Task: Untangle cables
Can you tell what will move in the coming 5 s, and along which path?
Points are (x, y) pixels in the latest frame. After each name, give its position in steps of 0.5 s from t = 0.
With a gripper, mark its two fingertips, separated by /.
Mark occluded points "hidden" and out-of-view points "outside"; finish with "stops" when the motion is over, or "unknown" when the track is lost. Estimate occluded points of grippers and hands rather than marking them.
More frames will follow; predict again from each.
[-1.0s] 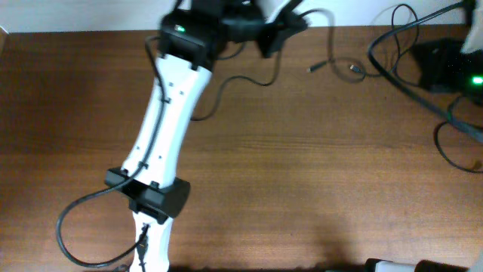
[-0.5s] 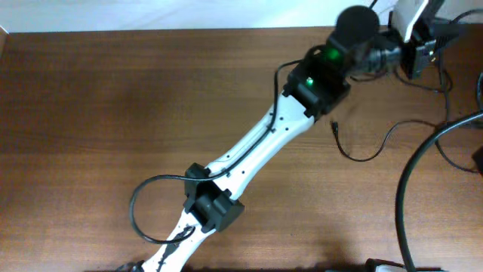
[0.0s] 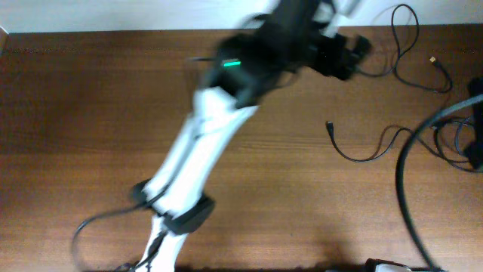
long coiled black cable: (421, 142) (421, 142) (421, 142) (420, 143) (417, 145) (423, 141) (445, 125) (439, 131) stops
robot's left gripper: (325, 30)/(369, 52) (223, 16)/(280, 39) (203, 31)/(259, 52) (205, 40)/(259, 62) (211, 49)/(264, 73) (215, 51)/(268, 75) (215, 51)/(267, 75) (211, 35)/(266, 57) (51, 97)/(128, 99) (48, 145)/(117, 141) (48, 145)/(117, 141)
robot's right gripper: (470, 78)/(470, 78) outside (410, 139)/(415, 153) (398, 124)/(393, 144) (402, 115)/(407, 141) (387, 144)/(388, 151) (460, 28)/(460, 28) (464, 32)/outside (369, 56)/(425, 45) (351, 170)/(383, 180) (347, 185)/(377, 199)

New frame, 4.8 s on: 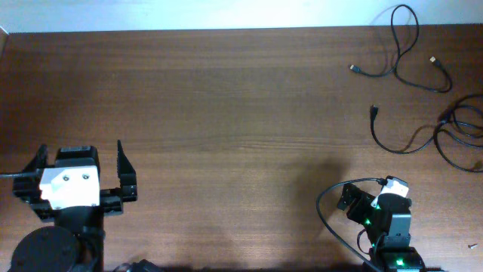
robot's left gripper: (48, 145)/(117, 141) (48, 145)/(117, 141) (52, 147)/(121, 145) (58, 151)/(114, 143) (129, 167)/(170, 166) (133, 166)/(174, 167) stops
robot's right gripper: (347, 185)/(377, 199) (339, 177)/(371, 184) (343, 173)/(375, 179) (343, 173)/(375, 179) (343, 173)/(375, 179) (343, 173)/(375, 179) (359, 161)/(391, 169) (351, 167)/(392, 165) stops

